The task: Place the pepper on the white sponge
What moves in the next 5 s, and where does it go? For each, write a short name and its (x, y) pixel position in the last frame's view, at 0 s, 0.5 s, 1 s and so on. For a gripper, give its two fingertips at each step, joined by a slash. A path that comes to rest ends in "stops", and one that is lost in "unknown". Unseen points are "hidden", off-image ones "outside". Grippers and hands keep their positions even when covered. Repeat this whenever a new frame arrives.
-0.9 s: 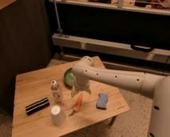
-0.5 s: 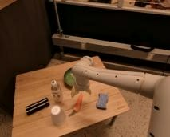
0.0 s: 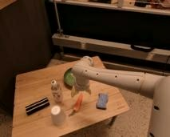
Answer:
orange-red pepper: (78, 104) (78, 104) (78, 104) (78, 104) (78, 104) (78, 104) (78, 104) (78, 104) (84, 97) (98, 95) (104, 98)
robot's right gripper: (88, 93)/(72, 97) (88, 93)/(72, 97) (89, 95)/(72, 97) (88, 99)/(71, 99) (85, 102)/(68, 102) (84, 104)/(68, 104) (82, 105)/(69, 105) (78, 105)/(74, 105) (83, 97)/(80, 97) (98, 96)/(94, 96) (102, 99)/(99, 98)

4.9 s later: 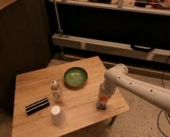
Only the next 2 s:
orange-red pepper: (105, 97) (103, 100) (102, 102) (102, 103) (101, 104)
robot's right gripper: (102, 98)/(99, 98) (102, 101)/(98, 101) (105, 104)/(93, 102) (108, 105)/(90, 101) (108, 104)/(91, 100)

